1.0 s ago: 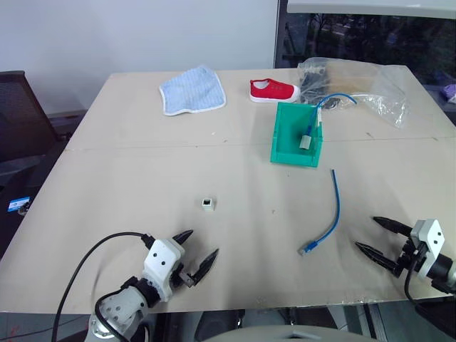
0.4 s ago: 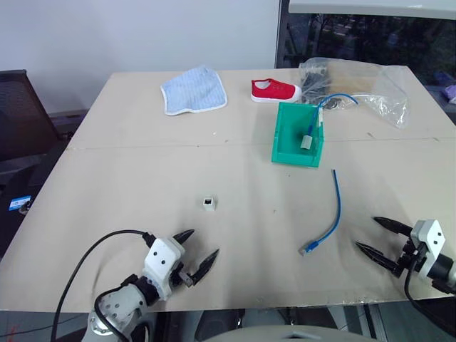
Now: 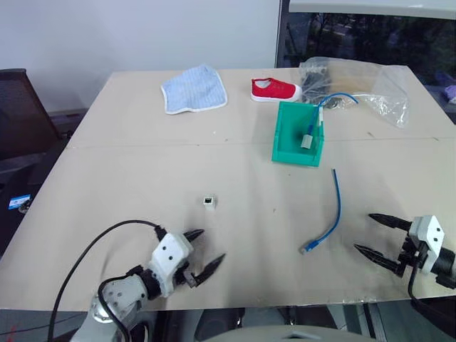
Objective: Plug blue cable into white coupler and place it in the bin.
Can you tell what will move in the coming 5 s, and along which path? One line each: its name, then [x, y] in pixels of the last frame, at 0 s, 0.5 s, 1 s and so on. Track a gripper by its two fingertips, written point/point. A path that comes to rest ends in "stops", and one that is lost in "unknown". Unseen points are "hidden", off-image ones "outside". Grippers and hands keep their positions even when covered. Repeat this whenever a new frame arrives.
blue network cable: [336, 219] [336, 219] [340, 216] [329, 199] [318, 183] [315, 182] [313, 182] [324, 172] [337, 158] [340, 150] [346, 144]
left gripper: [204, 230]/[226, 253] [247, 230]/[249, 274] [244, 233]/[246, 277] [247, 201]/[249, 236] [249, 168]/[252, 195] [272, 172]/[269, 197] [273, 183]/[272, 186] [282, 178]/[281, 181] [293, 172]/[291, 175] [274, 172]/[279, 177] [218, 179]/[238, 188]
right gripper: [368, 214]/[353, 244] [306, 219]/[312, 259] [304, 236]/[306, 242] [297, 199]/[295, 216] [291, 162]/[284, 190] [328, 183]/[309, 208] [333, 192]/[311, 216] [322, 183]/[306, 199] [309, 170]/[302, 178] [303, 162]/[300, 165] [306, 156]/[302, 159]

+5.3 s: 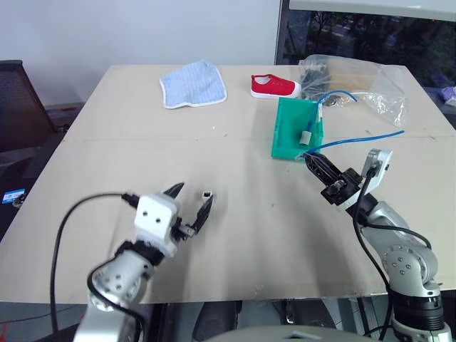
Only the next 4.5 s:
blue network cable: [349, 141] [344, 138] [335, 138] [326, 139] [315, 146] [311, 148] [300, 146] [301, 147] [306, 137] [316, 92]
white coupler: [208, 196] [222, 191] [241, 186] [259, 180] [275, 195] [276, 197] [274, 197] [273, 198] [276, 185] [285, 142]
left gripper: [184, 182]/[213, 195] [206, 189]/[229, 198] [233, 183]/[248, 192] [259, 177]/[267, 185] [276, 190]/[280, 201] [276, 192]/[280, 204] [275, 192]/[279, 204] [274, 193]/[278, 205] [274, 174]/[281, 195] [253, 132]/[273, 151]
right gripper: [307, 152]/[304, 155] [299, 154]/[295, 157] [290, 159]/[286, 164] [281, 165]/[277, 171] [278, 183]/[277, 189] [278, 187]/[278, 194] [276, 188]/[274, 194] [275, 189]/[274, 195] [279, 174]/[278, 179] [290, 128]/[288, 133]

